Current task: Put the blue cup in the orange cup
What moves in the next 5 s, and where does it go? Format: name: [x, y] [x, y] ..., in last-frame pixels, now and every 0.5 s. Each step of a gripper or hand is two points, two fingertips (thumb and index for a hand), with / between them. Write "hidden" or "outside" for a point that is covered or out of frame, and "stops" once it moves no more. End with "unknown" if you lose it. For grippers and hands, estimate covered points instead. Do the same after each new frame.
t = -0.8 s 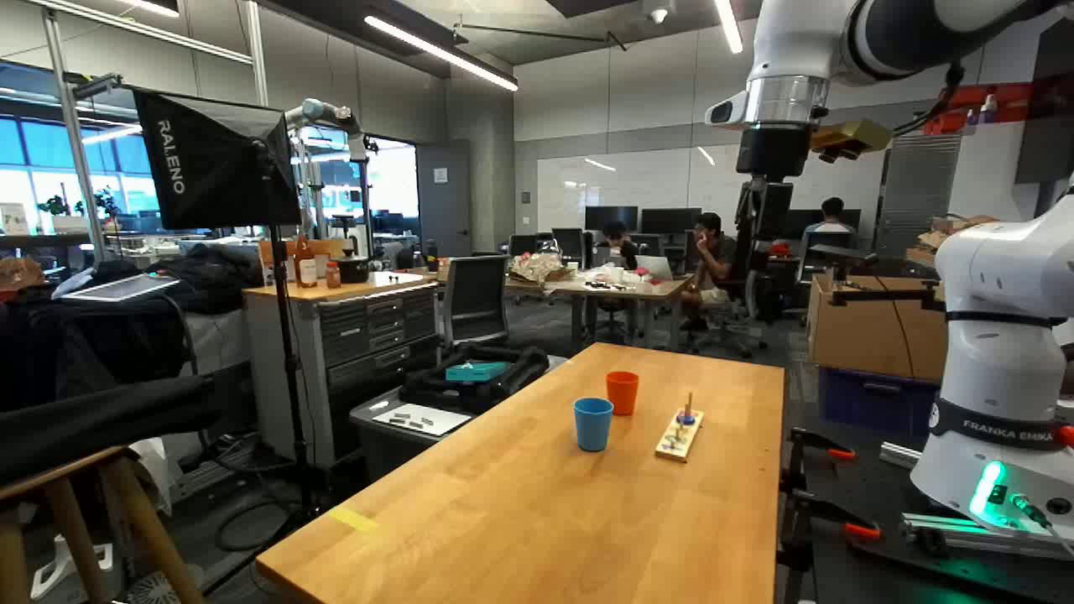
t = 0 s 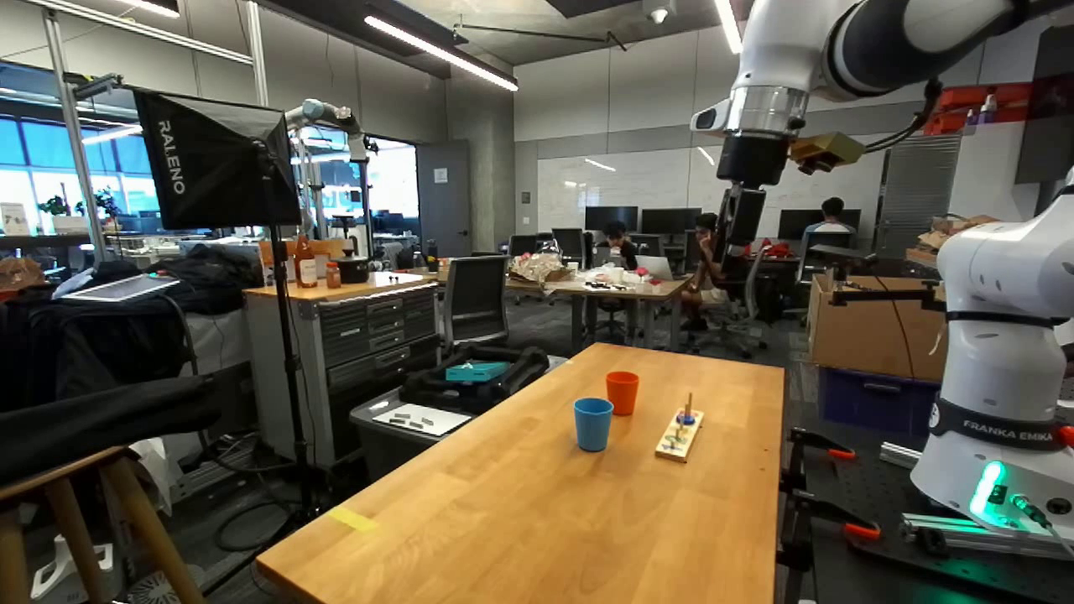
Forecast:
blue cup: [592, 423] [592, 423] [592, 423] [592, 423] [592, 423] [592, 423] [593, 424] [603, 424] [600, 426] [594, 412] [587, 380]
human hand: outside [886, 297]/[876, 305] [881, 299]/[870, 307] [871, 302]/[861, 311] [871, 307]/[861, 315] [864, 317]/[854, 324] [854, 320]/[842, 326] [849, 319]/[838, 324] [861, 311]/[850, 318] [868, 307]/[857, 315] outside
gripper: [719, 262]/[728, 274] [657, 306]/[649, 321] [620, 352]/[605, 372] [597, 373]/[576, 395] [596, 376]/[573, 397] [604, 390]/[582, 413] [606, 409]/[585, 434] [598, 429]/[583, 448] [591, 437]/[586, 442] [580, 418]/[578, 419] [578, 394]/[577, 395]

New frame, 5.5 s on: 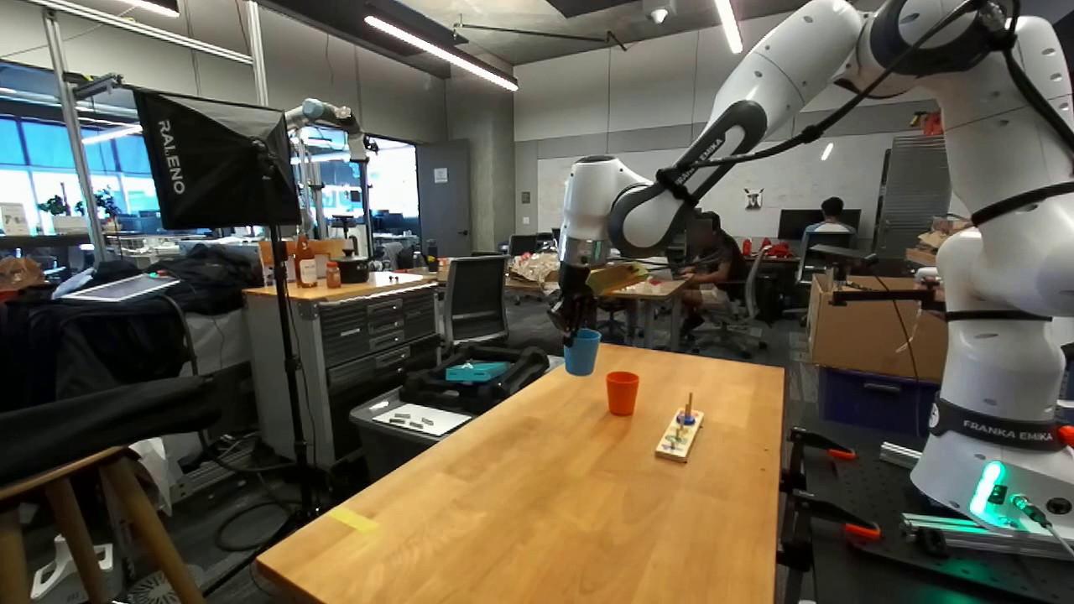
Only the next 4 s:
blue cup: [581, 351] [590, 329] [597, 331] [607, 334] [624, 347] [623, 382] stops
gripper: [570, 344]/[568, 345] [580, 320]/[578, 321] [585, 324]/[584, 325] [595, 328]/[594, 328] [613, 343]/[611, 344] [621, 347]/[613, 352] [613, 335]/[589, 347] [586, 338]/[559, 348] [560, 330]/[533, 339]

